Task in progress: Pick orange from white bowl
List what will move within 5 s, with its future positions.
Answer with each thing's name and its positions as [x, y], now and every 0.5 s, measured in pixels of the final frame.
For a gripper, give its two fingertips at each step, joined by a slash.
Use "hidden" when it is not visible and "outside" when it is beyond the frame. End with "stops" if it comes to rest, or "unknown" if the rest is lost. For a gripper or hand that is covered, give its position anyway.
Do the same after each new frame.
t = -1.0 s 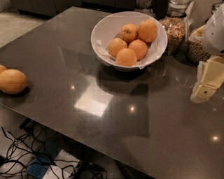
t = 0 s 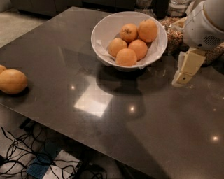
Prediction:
robot gripper: [176, 85]/[171, 27] [164, 74]/[160, 20] [160, 70]/[156, 17] [162, 63]/[158, 13] [161, 56]/[157, 8] [159, 50]/[154, 5] [157, 47]/[151, 3] [155, 46]/[148, 7] [153, 47]/[145, 11] [151, 48]/[145, 14] [149, 48]/[145, 18]

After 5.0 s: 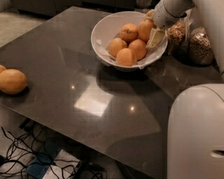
orange: [148, 30] [147, 31] [147, 31] [146, 31] [144, 32] [141, 30] [139, 32] [138, 34] [138, 35] [136, 38] [133, 42]
orange: [138, 50] [137, 50] [137, 50] [136, 50] [134, 51] stops
orange: [126, 58] [126, 58] [126, 58] [124, 58] [121, 59] stops
robot gripper: [149, 48]/[145, 18] [148, 46]/[144, 19] [147, 45]/[144, 20] [146, 44]/[143, 21] [144, 45]/[141, 22] [141, 44]/[137, 20] [141, 46]/[135, 21] [141, 48]/[134, 23] [139, 49]/[134, 23] [137, 52]/[133, 26] [132, 57]/[131, 29]

